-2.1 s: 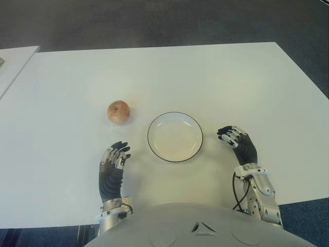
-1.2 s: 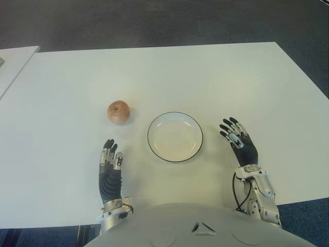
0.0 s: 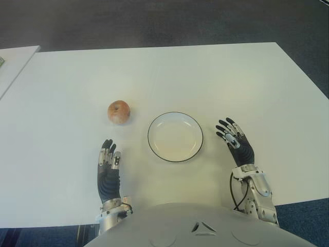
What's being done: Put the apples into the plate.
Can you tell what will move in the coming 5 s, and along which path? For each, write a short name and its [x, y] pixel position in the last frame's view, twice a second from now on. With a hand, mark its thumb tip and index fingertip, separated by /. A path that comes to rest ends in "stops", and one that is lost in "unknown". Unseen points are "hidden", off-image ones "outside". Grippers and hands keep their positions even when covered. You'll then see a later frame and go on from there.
left robot hand: [118, 152]/[107, 140] [112, 130]/[98, 115] [101, 107]/[90, 89] [118, 97]/[100, 70] [130, 112]/[117, 83] [130, 109]/[120, 82] [132, 112]/[124, 88] [134, 112]/[126, 88] [135, 113]/[127, 89] [137, 114]/[129, 91] [139, 116]/[131, 92]
right robot hand: [226, 134]/[219, 121] [224, 130]/[219, 119] [222, 128]/[216, 117] [219, 127]/[215, 116] [218, 126]/[214, 115] [217, 126]/[212, 115] [217, 126]/[212, 116] [219, 128]/[212, 117] stops

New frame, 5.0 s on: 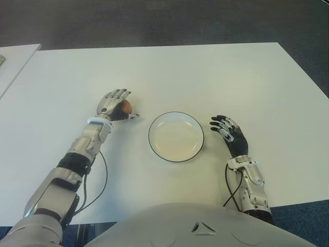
red-yellow apple: [121, 110] [120, 108] [118, 107] [116, 105] [116, 105] [116, 105] [115, 106] [115, 106] [115, 106] [115, 106] [115, 96]
left robot hand: [139, 116]/[131, 92] [138, 115]/[129, 91] [135, 114]/[125, 89] [133, 113]/[123, 89] [133, 113]/[123, 92] [133, 113]/[123, 95] [133, 113]/[123, 96] [133, 113]/[123, 97] [133, 114]/[123, 98] [133, 114]/[123, 98] [134, 107]/[125, 88]
right robot hand: [220, 129]/[211, 118] [222, 129]/[213, 118] [224, 129]/[215, 118] [225, 128]/[216, 117] stops

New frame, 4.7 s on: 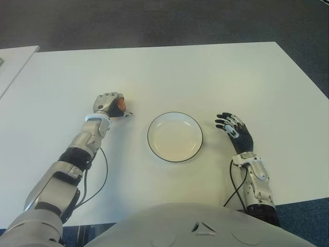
red-yellow apple: [115, 106] [115, 90] [115, 77] [115, 78] [134, 83] [152, 90] [162, 99] [170, 107] [171, 115] [170, 120] [173, 123]
left robot hand: [133, 114]/[123, 98] [135, 102]/[126, 82] [137, 93]/[128, 69] [136, 94]/[128, 70] [154, 99]/[147, 75] [171, 107]/[166, 82] [180, 115]/[176, 91] [187, 123]/[184, 100] [187, 130]/[183, 108] [186, 135]/[182, 113] [189, 138]/[185, 116]

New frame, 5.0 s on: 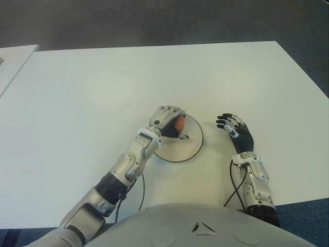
red-yellow apple: [173, 123] [177, 130] [176, 129] stops
left robot hand: [189, 138]/[185, 116] [192, 145]/[189, 122] [195, 142]/[188, 116] [198, 139]/[187, 110] [199, 138]/[189, 108] [199, 137]/[191, 109] [198, 136]/[190, 107] [192, 126]/[182, 97] [182, 112]/[169, 84] [163, 91]/[148, 68] [136, 109]/[124, 94]

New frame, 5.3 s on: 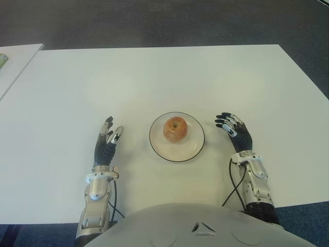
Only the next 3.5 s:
left robot hand: [122, 127]/[112, 117] [130, 137]/[117, 125] [130, 143]/[118, 129] [129, 147]/[120, 130] [131, 150]/[121, 132] stops
right robot hand: [223, 125]/[216, 117] [223, 131]/[216, 116] [222, 139]/[216, 118] [219, 142]/[214, 119] [216, 142]/[214, 118] [214, 143]/[213, 118] stops

